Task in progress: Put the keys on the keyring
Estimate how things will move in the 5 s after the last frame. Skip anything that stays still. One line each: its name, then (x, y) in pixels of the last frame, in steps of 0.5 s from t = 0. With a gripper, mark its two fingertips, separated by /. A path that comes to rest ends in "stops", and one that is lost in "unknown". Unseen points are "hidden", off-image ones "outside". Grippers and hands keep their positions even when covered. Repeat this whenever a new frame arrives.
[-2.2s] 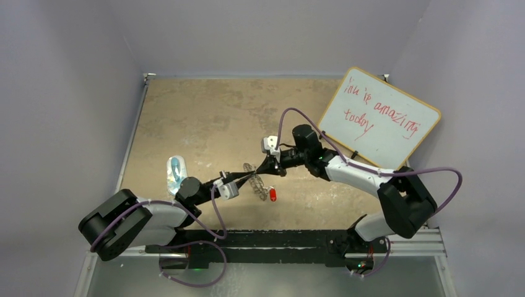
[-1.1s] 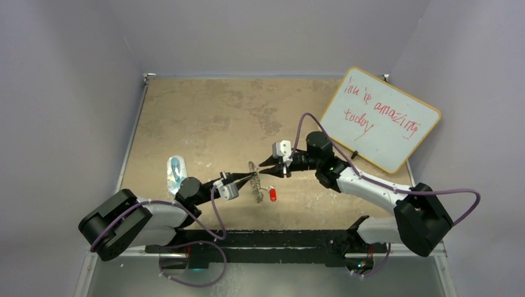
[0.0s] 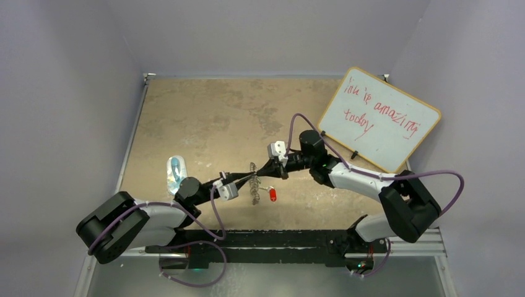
robot's right gripper: (256, 174)/(256, 174) (260, 166)/(260, 166) (268, 169)/(268, 169) (265, 174)/(265, 174) (262, 171)/(262, 171) (261, 172)/(261, 172) (262, 171)/(262, 171) (263, 174)/(265, 167) (261, 175)/(261, 166) (257, 173)/(257, 166) (255, 173)/(255, 170)

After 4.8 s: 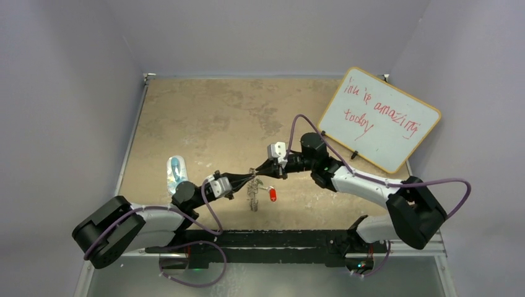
large metal keyring disc: (253, 189) (254, 189) (254, 186) (254, 186) (252, 186) (255, 178) (252, 175) (254, 175) (256, 176) stops
robot's left gripper: (254, 174)/(255, 175) (255, 174)/(255, 176) (255, 174)/(255, 176) (255, 175)/(256, 176) (255, 175)/(256, 176) (257, 161)/(260, 167) (255, 161)/(261, 172) (256, 157)/(263, 170) (263, 156)/(268, 169) stops
robot's right gripper: (255, 173)/(255, 170) (255, 174)/(255, 170) (258, 176)/(257, 168) (256, 179)/(255, 176) (255, 176)/(255, 176) (254, 162)/(254, 162) (257, 164)/(257, 164) (259, 163)/(259, 163) (261, 160)/(261, 160) (272, 171)/(272, 171) (278, 174)/(278, 174)

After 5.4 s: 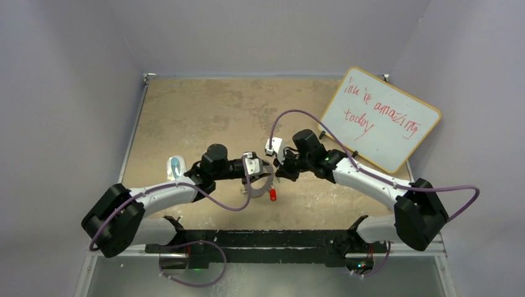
robot's left gripper: (270, 165)/(271, 173) (271, 169)/(271, 172) (264, 165)/(265, 174) (260, 166)/(261, 171) (261, 167)/(262, 172) (264, 167)/(264, 172) (262, 164)/(263, 169) (264, 167)/(265, 170) (263, 167)/(264, 170) (264, 165)/(264, 166) (262, 165)/(263, 166)
robot's right gripper: (276, 174)/(276, 174) (271, 172)/(271, 172) (268, 168)/(268, 168) (265, 168)/(265, 168) (265, 168)/(265, 168) (266, 168)/(266, 168) (266, 168)/(266, 168) (265, 167)/(265, 167) (264, 167)/(264, 167) (264, 168)/(264, 163) (266, 166)/(267, 161)

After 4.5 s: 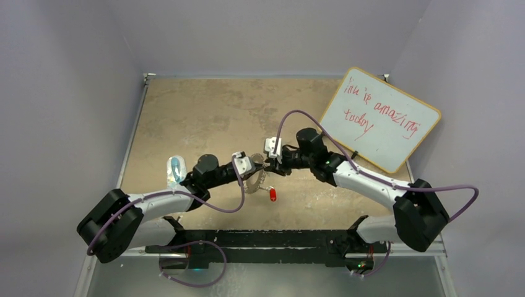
robot's left gripper: (264, 165)/(264, 166) (262, 165)/(262, 166) (262, 164)/(262, 165) (262, 165)/(262, 166) (262, 166)/(262, 167) (263, 167)/(263, 168) (262, 167)/(263, 170) (262, 161)/(264, 168) (266, 168)/(267, 171) (267, 170)/(268, 175) (269, 173)/(269, 178)
robot's right gripper: (264, 169)/(264, 162) (266, 166)/(267, 161) (264, 168)/(265, 165) (262, 168)/(262, 168) (261, 169)/(262, 164) (262, 168)/(262, 168) (263, 168)/(263, 168) (268, 162)/(268, 162) (276, 170)/(276, 170) (275, 172)/(275, 172) (272, 175)/(272, 175)

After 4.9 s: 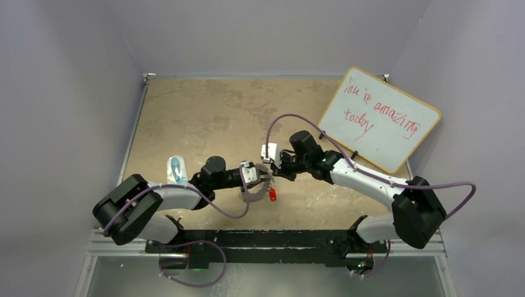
large metal keyring disc: (256, 183) (250, 185) (253, 183) (259, 181) (261, 181) (257, 185) (254, 191) (256, 193) (255, 193) (256, 190) (251, 195)
robot's left gripper: (268, 174)/(269, 178) (269, 175)/(269, 176) (266, 171)/(267, 172) (261, 172)/(261, 173) (260, 168)/(260, 169) (259, 170)/(260, 171) (260, 172)/(261, 173) (267, 172)/(267, 173) (265, 175)/(265, 176) (259, 177)/(260, 178) (259, 182)/(259, 183)
robot's right gripper: (272, 174)/(272, 174) (268, 176)/(268, 176) (267, 175)/(267, 172) (265, 172)/(266, 164) (260, 174)/(261, 168) (258, 172)/(258, 172) (261, 175)/(261, 172) (272, 172)/(274, 167) (269, 176)/(270, 171) (270, 174)/(270, 163) (265, 179)/(264, 171)

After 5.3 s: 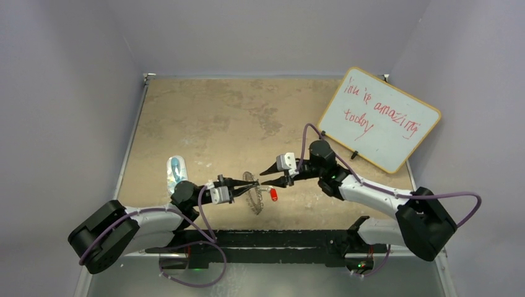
large metal keyring disc: (253, 193) (257, 192) (253, 185) (249, 178) (251, 176) (252, 177) (252, 178) (253, 178) (252, 178) (248, 179) (245, 180)
robot's left gripper: (259, 182)/(259, 183) (259, 181)/(259, 182) (258, 171)/(260, 181) (250, 153)/(255, 167) (244, 165)/(246, 174) (250, 168)/(251, 173) (251, 168)/(251, 173) (250, 170)/(250, 171) (248, 168)/(249, 169) stops
robot's right gripper: (260, 183)/(259, 175) (256, 182)/(255, 181) (257, 178)/(257, 178) (254, 169)/(254, 169) (252, 170)/(252, 170) (252, 171)/(252, 171) (251, 171)/(251, 171) (251, 172)/(251, 172) (250, 170)/(250, 170) (251, 171)/(251, 170) (253, 175)/(253, 169)

